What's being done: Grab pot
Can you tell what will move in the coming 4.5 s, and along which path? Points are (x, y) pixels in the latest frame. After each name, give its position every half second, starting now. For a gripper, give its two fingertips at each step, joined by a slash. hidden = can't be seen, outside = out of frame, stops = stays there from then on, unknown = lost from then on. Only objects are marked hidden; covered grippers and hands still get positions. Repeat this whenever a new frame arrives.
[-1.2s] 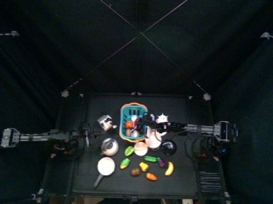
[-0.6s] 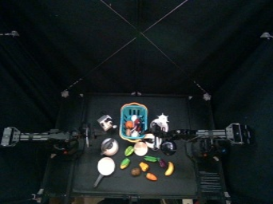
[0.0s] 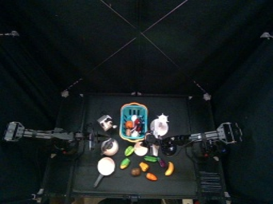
teal basket with toy food: (134, 122) (134, 122) (131, 117) (130, 114) stops
robot's right gripper: (142, 146)/(142, 145) (141, 143)/(141, 142) (140, 138)/(140, 138) (136, 132)/(137, 132) (143, 143)/(143, 142) (150, 149)/(151, 143) (150, 151)/(151, 145) (150, 151)/(152, 145) (150, 151)/(152, 145) (151, 149)/(152, 145)

